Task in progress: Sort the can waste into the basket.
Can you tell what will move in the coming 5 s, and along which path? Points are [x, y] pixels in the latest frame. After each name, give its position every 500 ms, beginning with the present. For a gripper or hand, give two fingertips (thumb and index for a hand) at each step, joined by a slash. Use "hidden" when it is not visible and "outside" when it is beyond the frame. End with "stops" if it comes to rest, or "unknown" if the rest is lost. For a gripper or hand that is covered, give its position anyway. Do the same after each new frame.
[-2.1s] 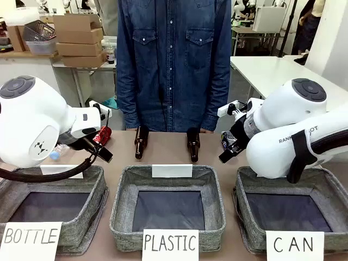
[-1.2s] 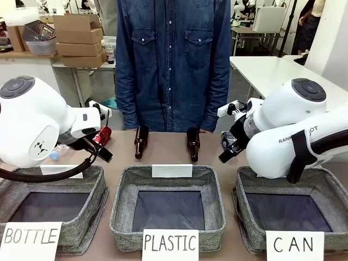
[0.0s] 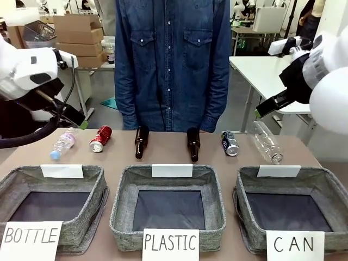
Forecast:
brown glass bottle: [194, 143] [194, 143] [194, 143] [191, 142] [188, 141] [179, 110] [165, 49] [165, 44] [157, 37] [81, 104] [39, 184]
hand on the left: outside outside outside outside outside outside outside [150, 75]/[155, 85] [155, 32]/[165, 45] [94, 101]/[69, 109] [52, 185]/[18, 192]
hand on the right: [200, 137]/[203, 145] outside outside outside outside [177, 105]/[181, 112] [174, 46]/[166, 54] [176, 43]/[162, 54] [177, 60]/[167, 78] [190, 118]/[192, 127] [200, 131]/[203, 135]
robot's left gripper: [83, 127]/[61, 116] [56, 116]/[58, 115] [37, 106]/[51, 122] [33, 106]/[49, 123] [56, 116]/[55, 127] [96, 118]/[80, 120] [90, 122]/[75, 125] [21, 93]/[15, 109] outside outside outside
robot's right gripper: [281, 104]/[257, 113] [283, 119]/[268, 113] [282, 119]/[276, 92] [290, 119]/[283, 94] stops

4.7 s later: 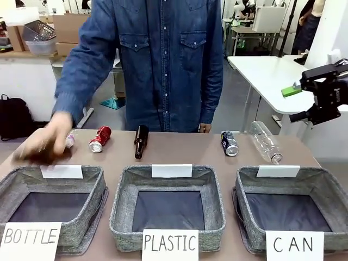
brown glass bottle: [42, 154] [37, 204] [38, 203] [39, 201] stops
brown glass bottle: [141, 141] [141, 141] [141, 141] [141, 141] [141, 141] [141, 141] [141, 141] [141, 140] [145, 75] [147, 37] [105, 98]
hand on the left: [58, 153]/[15, 157] [48, 207]/[19, 216] [78, 180]/[59, 188] [107, 152]/[98, 160] [126, 136]/[123, 143] [131, 131]/[128, 137] [143, 133]/[135, 136] [151, 136]/[137, 141] [140, 71]/[144, 78] [136, 39]/[148, 40] [107, 84]/[100, 106]
hand on the right: [201, 132]/[203, 137] [199, 130]/[202, 134] [195, 131]/[198, 136] [191, 132]/[194, 138] [189, 133]/[192, 141] [189, 135]/[192, 142] [191, 135]/[194, 143] [194, 136]/[197, 144] [194, 136]/[197, 144] [194, 137]/[197, 145] outside
robot's left gripper: outside outside outside [43, 92]/[40, 109] [106, 113]/[88, 119] [110, 131]/[90, 132] [110, 142]/[91, 144] [106, 130]/[89, 134] [35, 90]/[35, 109] outside/[11, 109] outside/[19, 105]

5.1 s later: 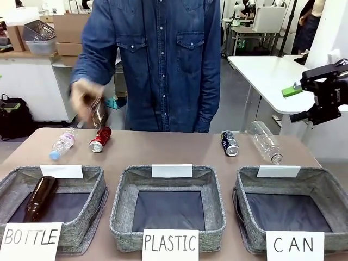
brown glass bottle: [96, 110] [63, 202] stops
red soda can: [101, 139] [101, 139] [101, 139] [101, 139] [101, 139] [101, 139] [101, 139] [100, 139] [99, 137] [95, 127] [56, 121]
large clear plastic bottle: [265, 142] [265, 142] [265, 142] [265, 142] [265, 142] [265, 142] [265, 142] [265, 142] [266, 140] [213, 101] [178, 59]
hand on the left: [101, 94]/[90, 120] [75, 194]/[59, 213] [87, 164]/[68, 175] [150, 119]/[147, 124] [136, 128]/[133, 135] [127, 134]/[124, 142] [129, 135]/[126, 142] [133, 135]/[130, 142] stops
hand on the right: outside [194, 134]/[197, 141] [194, 135]/[197, 142] [191, 136]/[195, 144] [187, 134]/[191, 142] [185, 133]/[188, 141] [188, 133]/[191, 141] [227, 123]/[235, 128] [250, 126]/[268, 127] [211, 87]/[213, 109] [190, 54]/[182, 74]
robot's left gripper: outside/[18, 105] outside/[16, 107] outside/[17, 107] [27, 89]/[33, 112] [95, 105]/[80, 116] [111, 128]/[92, 132] [110, 141]/[91, 143] [105, 144]/[102, 144] [105, 143]/[102, 143] [105, 134]/[96, 135] [65, 112]/[58, 113]

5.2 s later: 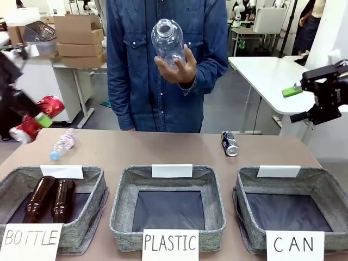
red soda can: [37, 119] [35, 124] [34, 128] [36, 129] [80, 130] [205, 144] [276, 164] [296, 190] [297, 222] stops
large clear plastic bottle: [169, 44] [166, 126] [163, 209] stops
small water bottle with blue cap: [64, 144] [64, 144] [64, 144] [64, 144] [64, 144] [64, 144] [64, 144] [64, 144] [64, 144] [97, 127] [149, 83]
hand on the left: [135, 134]/[132, 142] [135, 133]/[132, 141] [135, 132]/[132, 140] [135, 134]/[131, 142] [134, 136]/[130, 143] outside outside outside [76, 134]/[58, 136] [98, 126]/[90, 132] [135, 82]/[148, 93]
hand on the right: [185, 45]/[176, 60] [171, 124]/[175, 139] [156, 202]/[173, 217] [172, 152]/[182, 166] [185, 125]/[189, 131] [189, 134]/[192, 141] outside outside outside outside outside
robot's left gripper: [49, 125]/[45, 124] [42, 140]/[42, 136] [44, 137]/[43, 133] [44, 137]/[43, 133] [79, 139]/[78, 135] [215, 157]/[212, 148] [291, 183]/[287, 172] [294, 185]/[286, 163] [294, 183]/[285, 162] [282, 177]/[272, 156] [198, 143]/[191, 135]
robot's right gripper: [290, 119]/[283, 94] [290, 119]/[283, 94] [290, 119]/[283, 94] [290, 119]/[283, 94] [324, 121]/[316, 95] outside outside outside outside outside outside

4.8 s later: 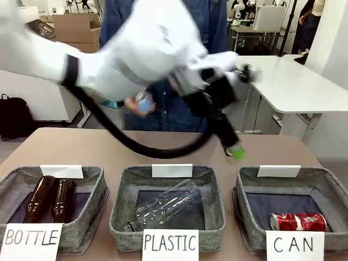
small water bottle with blue cap: [144, 102] [158, 54] [156, 60] [147, 128] [138, 195] [136, 209] stops
hand on the left: [128, 101]/[141, 114] [146, 54]/[160, 61] [144, 59]/[156, 68] [148, 118]/[148, 130] [152, 177]/[140, 193] [143, 167]/[134, 180] [132, 139]/[127, 148] [129, 134]/[126, 142] [128, 134]/[125, 142] [134, 135]/[130, 143] [138, 136]/[134, 144]
hand on the right: outside outside outside outside [200, 135]/[203, 142] [195, 135]/[199, 142] [189, 134]/[193, 142] [189, 133]/[192, 141] [190, 133]/[193, 141] [195, 135]/[198, 143] [198, 137]/[202, 145]
robot's left gripper: [245, 161]/[236, 146] [120, 130]/[117, 129] [20, 110]/[22, 127] [26, 111]/[27, 127] stops
robot's right gripper: outside [332, 104]/[328, 75] [283, 107]/[276, 79] [283, 106]/[277, 79] [283, 106]/[277, 79] [287, 109]/[277, 86] [262, 106]/[239, 106] [259, 119]/[236, 121] [251, 136]/[229, 135] [236, 143]/[216, 143] [229, 149]/[224, 149]

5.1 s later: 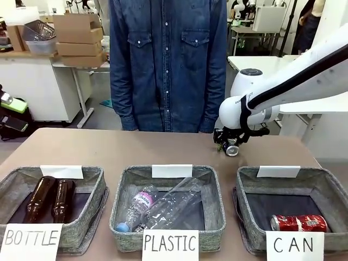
dark blue soda can: [229, 144] [229, 144] [234, 141] [264, 136] [309, 158] [307, 171] [280, 202] [270, 204] stops
robot's right gripper: [230, 149]/[224, 149] [229, 148]/[225, 148] [232, 148]/[223, 148] [263, 135]/[253, 137] [309, 166]/[302, 170] [314, 165]/[304, 172] [317, 164]/[304, 174] [311, 160]/[296, 168] [281, 133]/[277, 116] [276, 128]/[276, 107] [278, 129]/[277, 108]

